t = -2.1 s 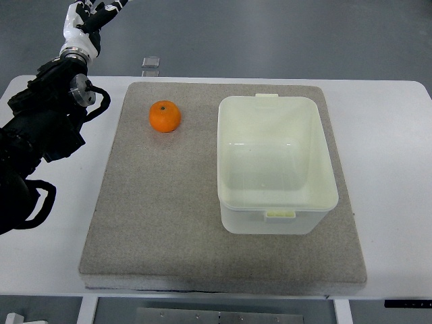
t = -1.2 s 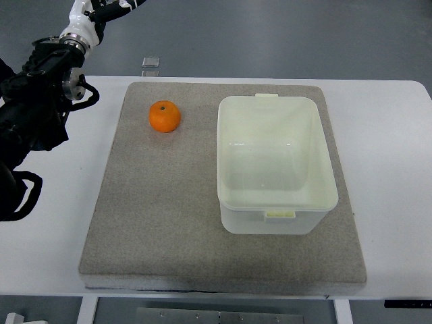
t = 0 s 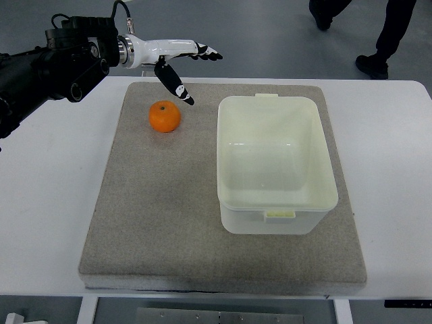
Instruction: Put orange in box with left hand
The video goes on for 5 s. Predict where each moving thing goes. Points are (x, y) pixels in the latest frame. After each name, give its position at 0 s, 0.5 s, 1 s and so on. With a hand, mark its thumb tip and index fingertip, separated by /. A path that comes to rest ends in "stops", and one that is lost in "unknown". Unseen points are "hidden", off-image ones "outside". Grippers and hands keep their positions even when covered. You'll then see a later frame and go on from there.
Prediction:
orange: (165, 117) (165, 117) (165, 117) (160, 120) (155, 124) (155, 124) (156, 124) (157, 125) (163, 118) (172, 99) (196, 70)
black and white robot hand: (193, 104)/(222, 57) (158, 112)/(193, 75) (144, 125)/(182, 96) (142, 133)/(179, 107) (142, 137)/(178, 112) (144, 139)/(183, 111) (147, 142)/(183, 119) (150, 143)/(177, 126) (159, 137)/(181, 120) (169, 118)/(191, 100) (192, 92)/(218, 72)

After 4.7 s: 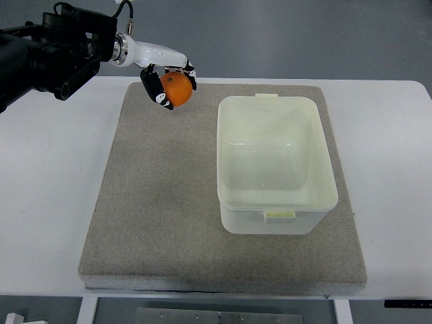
orange: (175, 89) (210, 59) (241, 85) (271, 110) (282, 117) (259, 131) (242, 142) (238, 143) stops
black and white robot hand: (172, 109)/(195, 90) (205, 82)/(232, 62) (232, 107)/(263, 90) (259, 132)/(295, 118) (268, 140)/(306, 126) (265, 138)/(317, 116) (240, 104)/(293, 70) (203, 55)/(242, 9) (196, 50)/(206, 0) (187, 38)/(174, 3) (163, 36)/(141, 13)

